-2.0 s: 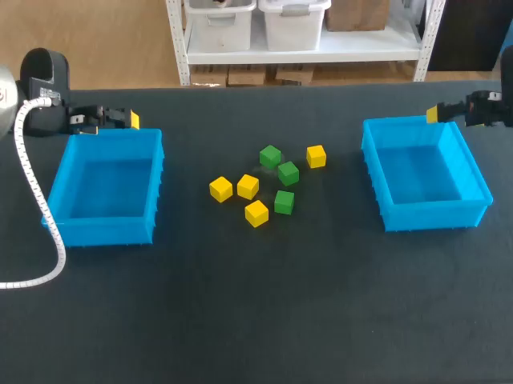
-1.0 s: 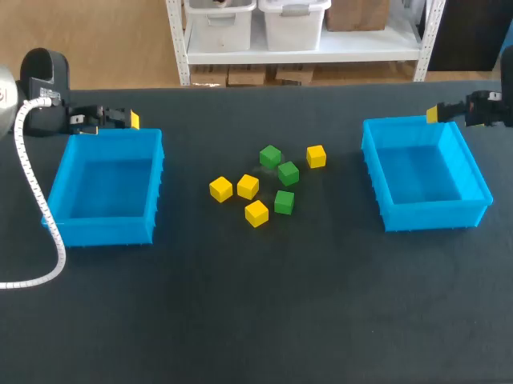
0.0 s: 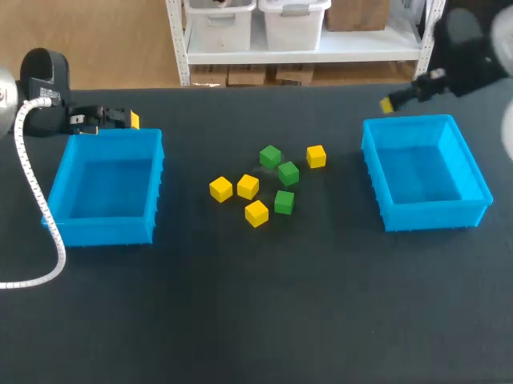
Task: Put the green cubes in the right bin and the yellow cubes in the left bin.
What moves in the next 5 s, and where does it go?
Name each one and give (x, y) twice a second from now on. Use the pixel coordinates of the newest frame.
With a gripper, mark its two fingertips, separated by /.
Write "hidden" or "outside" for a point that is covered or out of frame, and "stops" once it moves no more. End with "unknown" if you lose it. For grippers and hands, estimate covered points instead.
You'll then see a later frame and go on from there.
green cube: (289, 174) (289, 174) (289, 174) (289, 174) (289, 174) (289, 174) (291, 171) (309, 142) (361, 125) (405, 142) (404, 162)
robot's right gripper: (385, 107)/(420, 94) (325, 117)/(353, 94) (290, 147)/(316, 123) (273, 168)/(303, 147) (271, 180)/(304, 161) (273, 185)/(305, 166) (284, 173)/(295, 167) (302, 142)/(315, 135) (353, 126)/(368, 120) (403, 146)/(419, 143) (385, 145)/(421, 135)

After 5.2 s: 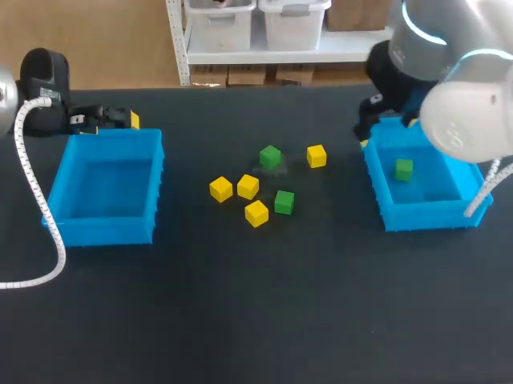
green cube: (284, 202) (284, 202) (284, 202) (284, 202) (288, 195) (298, 176) (331, 146) (391, 137) (410, 140) (418, 145) (419, 146)
robot's right gripper: (362, 142)/(403, 124) (308, 157)/(333, 128) (288, 198)/(300, 167) (279, 215)/(291, 184) (281, 214)/(293, 191) (294, 185)/(301, 174) (327, 149)/(337, 139) (388, 137)/(402, 131) (412, 152)/(427, 147) (368, 130)/(405, 109) (308, 128)/(339, 104)

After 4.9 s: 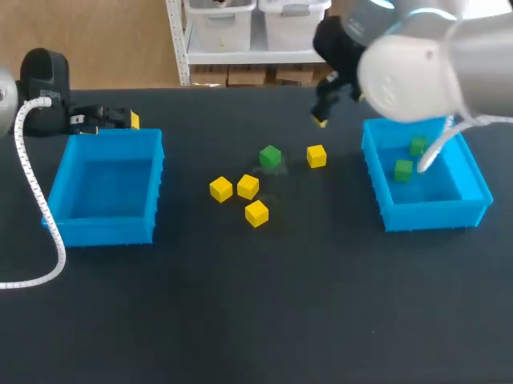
green cube: (270, 157) (270, 157) (270, 157) (271, 157) (280, 152) (309, 136) (364, 134) (419, 131) (429, 150) (438, 168) (438, 168)
robot's right gripper: (319, 124)/(351, 100) (277, 147)/(305, 122) (261, 158)/(292, 137) (259, 165)/(290, 145) (277, 163)/(288, 156) (300, 140)/(312, 133) (353, 126)/(367, 120) (409, 139)/(425, 135) (412, 159)/(443, 154) (402, 188)/(443, 180) (408, 182)/(449, 173)

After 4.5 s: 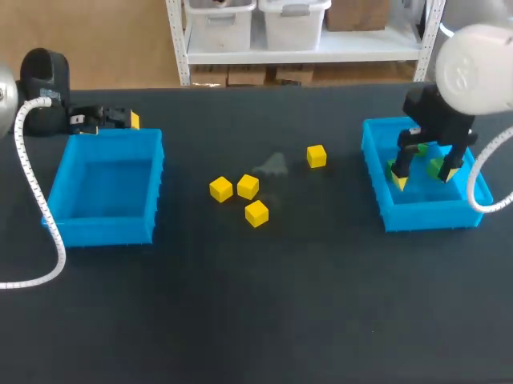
robot's left gripper: (95, 129)/(134, 125) (95, 129)/(134, 125) (95, 129)/(134, 125) (95, 129)/(134, 125) (98, 116)/(137, 120) (144, 99)/(180, 113) (201, 97)/(233, 113) (238, 107)/(267, 123) (266, 129)/(293, 149) (278, 135)/(304, 156) (299, 138)/(323, 161)
robot's right gripper: (402, 188)/(443, 180) (408, 182)/(449, 173) stops

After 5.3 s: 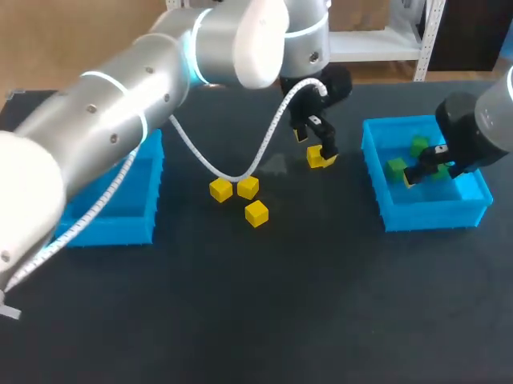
yellow cube: (316, 157) (316, 157) (316, 157) (315, 155) (300, 137) (247, 108) (164, 118) (120, 176) (118, 219) stops
robot's left gripper: (302, 141)/(325, 164) (300, 146)/(323, 170) (306, 150)/(326, 170) (309, 156)/(318, 163) (290, 135)/(300, 143) (241, 101)/(253, 107) (139, 114)/(154, 117) (95, 164)/(111, 167) (104, 150)/(146, 160) (170, 132)/(203, 150) (185, 142)/(212, 164)

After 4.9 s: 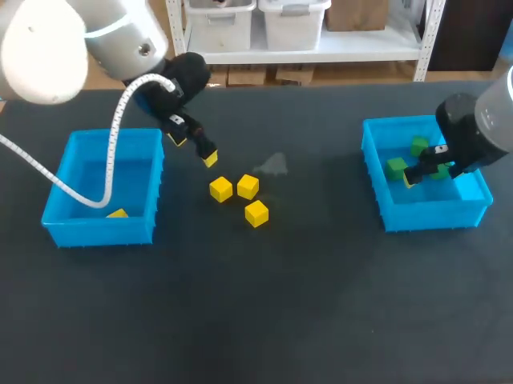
yellow cube: (221, 190) (221, 190) (221, 190) (221, 190) (221, 190) (222, 190) (217, 170) (199, 157) (166, 177) (132, 196) (112, 208)
robot's left gripper: (181, 143)/(209, 163) (205, 152)/(229, 176) (202, 163)/(225, 188) (201, 169)/(228, 193) (203, 176)/(230, 200) (210, 185)/(223, 197) (210, 179)/(220, 187) (178, 132)/(189, 139) (116, 146)/(129, 152) (104, 154)/(136, 167) (168, 129)/(199, 151)

